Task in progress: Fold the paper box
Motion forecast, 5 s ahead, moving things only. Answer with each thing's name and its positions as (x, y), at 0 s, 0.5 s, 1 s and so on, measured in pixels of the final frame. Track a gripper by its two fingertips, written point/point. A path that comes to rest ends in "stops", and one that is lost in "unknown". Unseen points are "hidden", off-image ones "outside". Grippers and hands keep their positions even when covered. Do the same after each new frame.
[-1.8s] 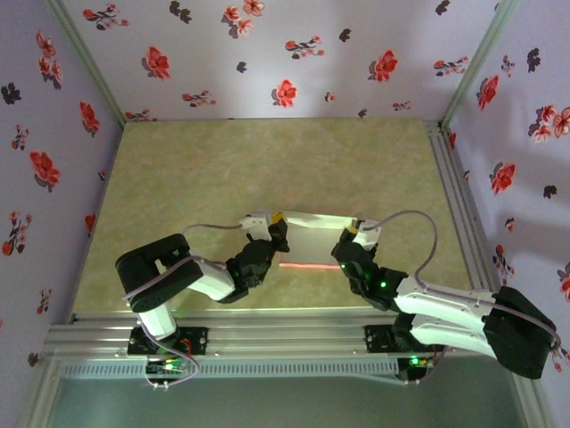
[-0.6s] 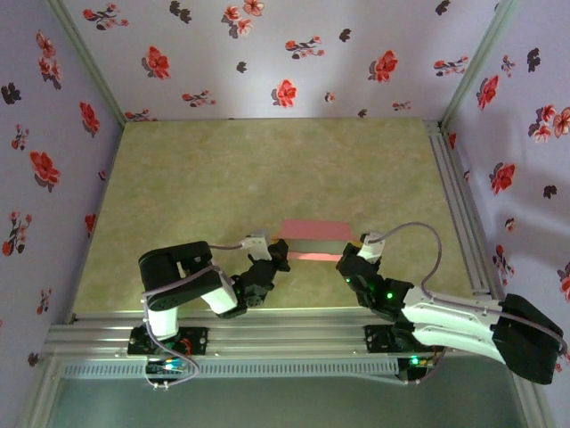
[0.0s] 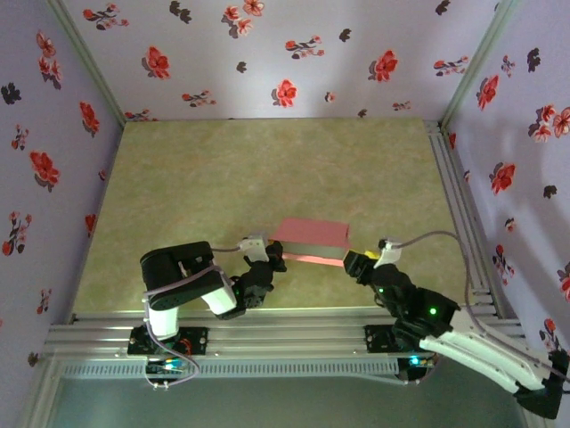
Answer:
pink paper box: (313, 243) (305, 235) (289, 234) (287, 236) (284, 233) stops
robot's left gripper: (276, 236)/(276, 236) (269, 242)/(273, 243) (260, 250)/(276, 252) (250, 252)/(280, 257) (246, 260)/(275, 266) (222, 260)/(248, 260) (239, 243)/(264, 237) (250, 237)/(274, 230) (254, 240)/(278, 233) (246, 233)/(273, 227) (250, 243)/(277, 237)
robot's right gripper: (350, 251)/(365, 253) (344, 249)/(353, 250) (322, 239)/(329, 239) (302, 231)/(307, 231) (299, 239)/(302, 238) (298, 242)/(301, 241) (297, 236)/(301, 235) (310, 229)/(321, 229) (313, 239)/(322, 240) stops

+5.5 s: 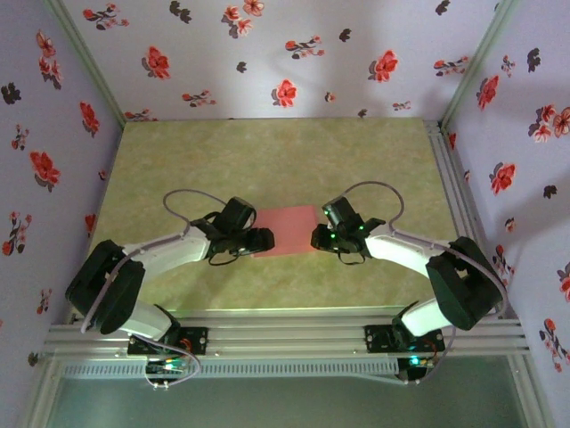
robot's left gripper: (254, 247)/(271, 243) (251, 245)/(259, 244) (251, 250)/(258, 249) (252, 236)/(263, 235) (256, 244)/(266, 243) (255, 244)/(265, 243) (258, 255)/(272, 257) (257, 256)/(274, 256) (262, 251)/(277, 249) (262, 247)/(277, 245) (258, 223)/(272, 219)
robot's right gripper: (315, 241)/(322, 242) (321, 242)/(330, 243) (323, 244)/(333, 245) (324, 238)/(335, 239) (325, 244)/(337, 245) (327, 244)/(339, 244) (335, 253)/(348, 252) (322, 248)/(337, 249) (316, 243)/(332, 245) (317, 243)/(333, 244) (315, 224)/(331, 225)

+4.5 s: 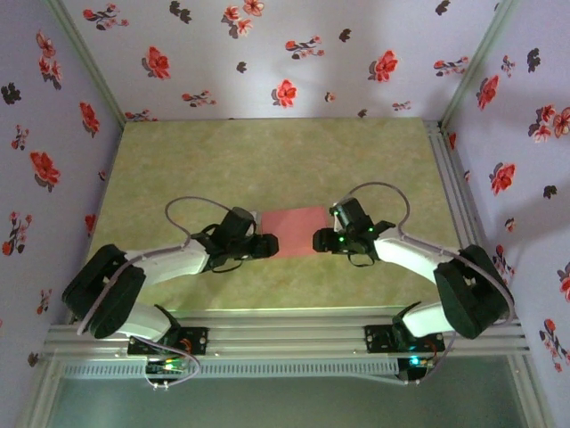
robot's left gripper: (262, 248)/(277, 245) (259, 223)/(272, 220) (253, 229)/(269, 224) (255, 244)/(279, 235) (259, 244)/(282, 235) (262, 243)/(285, 234) (262, 233)/(284, 222) (258, 219)/(278, 208) (253, 233)/(275, 222) (256, 249)/(279, 239) (261, 250)/(283, 240)
robot's right gripper: (316, 243)/(332, 244) (315, 224)/(331, 225) (319, 229)/(335, 231) (311, 235)/(337, 239) (306, 234)/(331, 238) (306, 233)/(331, 238) (310, 224)/(334, 231) (315, 210)/(336, 221) (318, 230)/(340, 241) (309, 241)/(331, 252) (308, 243)/(331, 253)

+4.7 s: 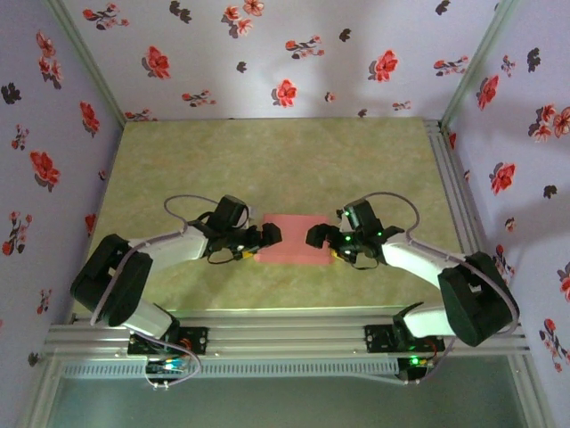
pink paper box: (295, 239) (297, 234) (299, 229) (299, 227) (299, 230) (297, 255) (297, 255) (297, 255) (297, 255) (299, 238) (300, 234)
robot's left gripper: (257, 251)/(280, 240) (263, 249)/(285, 239) (262, 233)/(283, 223) (261, 220)/(280, 209) (262, 216)/(282, 203) (261, 209)/(280, 196) (253, 249)/(276, 240) (257, 262)/(281, 254) (262, 265)/(286, 257) (262, 234)/(283, 223) (263, 218)/(282, 205)
robot's right gripper: (308, 241)/(331, 252) (308, 243)/(331, 253) (313, 226)/(334, 237) (316, 215)/(336, 227) (317, 213)/(337, 226) (318, 207)/(338, 221) (314, 248)/(337, 259) (313, 261)/(337, 272) (311, 258)/(333, 270) (316, 231)/(336, 243) (319, 217)/(338, 231)

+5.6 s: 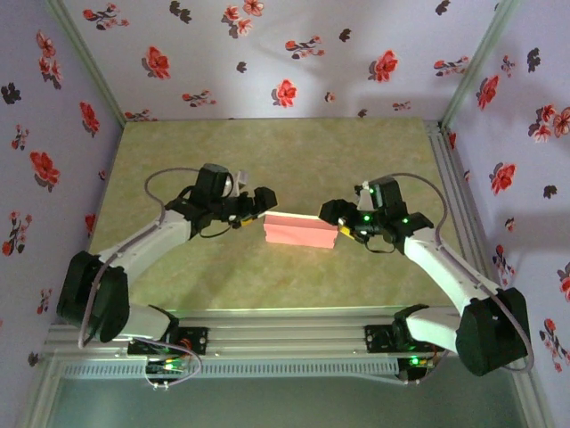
robot's left gripper: (258, 215)/(278, 203) (242, 210)/(263, 210) (250, 209)/(260, 213) (255, 210)/(261, 213) (258, 212)/(262, 213) (261, 214)/(264, 216) stops
robot's right gripper: (321, 215)/(340, 228) (334, 221)/(355, 225) (340, 227)/(353, 224) (338, 223)/(348, 220) (339, 222)/(343, 221) (340, 220)/(341, 220) (339, 221)/(340, 220) (338, 218)/(339, 218) (339, 218)/(340, 218) (338, 214)/(339, 214) (339, 219)/(340, 219)

